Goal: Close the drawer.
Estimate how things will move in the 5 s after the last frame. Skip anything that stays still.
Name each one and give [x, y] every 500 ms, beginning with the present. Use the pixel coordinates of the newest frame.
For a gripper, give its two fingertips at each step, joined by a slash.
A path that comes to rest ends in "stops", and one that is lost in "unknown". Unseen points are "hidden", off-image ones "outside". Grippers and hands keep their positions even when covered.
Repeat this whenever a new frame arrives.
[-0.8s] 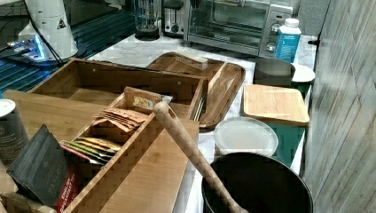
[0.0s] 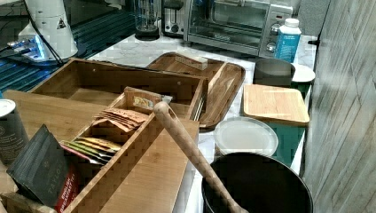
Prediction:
wooden drawer: [120, 99] [120, 99] [120, 99] [120, 99] [119, 100] [118, 101] [117, 102] [111, 110] [100, 123] [92, 132] hidden
black robot gripper: outside outside outside [183, 59]/[186, 61] [172, 63]/[176, 64] [159, 68]/[163, 69] [146, 73]/[150, 74] [138, 81]/[142, 83] [134, 93]/[138, 94] [130, 100]/[134, 102] [129, 105]/[133, 106]

